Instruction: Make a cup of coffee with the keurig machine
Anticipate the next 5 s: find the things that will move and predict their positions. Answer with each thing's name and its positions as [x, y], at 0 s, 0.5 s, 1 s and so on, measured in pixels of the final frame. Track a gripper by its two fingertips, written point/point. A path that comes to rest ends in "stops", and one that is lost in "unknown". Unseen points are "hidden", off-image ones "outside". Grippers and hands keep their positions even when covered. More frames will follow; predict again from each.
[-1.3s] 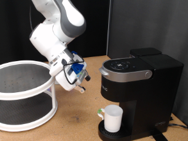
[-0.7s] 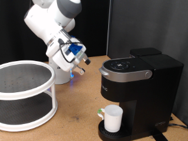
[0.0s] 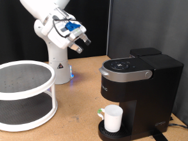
gripper: [84, 61]/[90, 53] [82, 49]/[89, 42] [84, 44]/[91, 38] [96, 41]/[97, 33] [99, 40]/[100, 33] [105, 30]/[102, 25] [110, 30]/[105, 24] [118, 28]/[110, 22] [125, 29]/[115, 22] [126, 37]/[115, 29] [127, 48]/[118, 40]

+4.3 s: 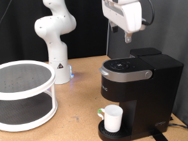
gripper: [126, 33]/[115, 26] [127, 44]/[117, 36] [127, 52]/[121, 48] [121, 57]/[121, 57] [119, 62]/[119, 62] [118, 65]/[118, 65] [117, 64]/[117, 64] [116, 65]/[116, 65] [116, 65]/[116, 65] [120, 64]/[120, 64] [122, 64]/[122, 64]

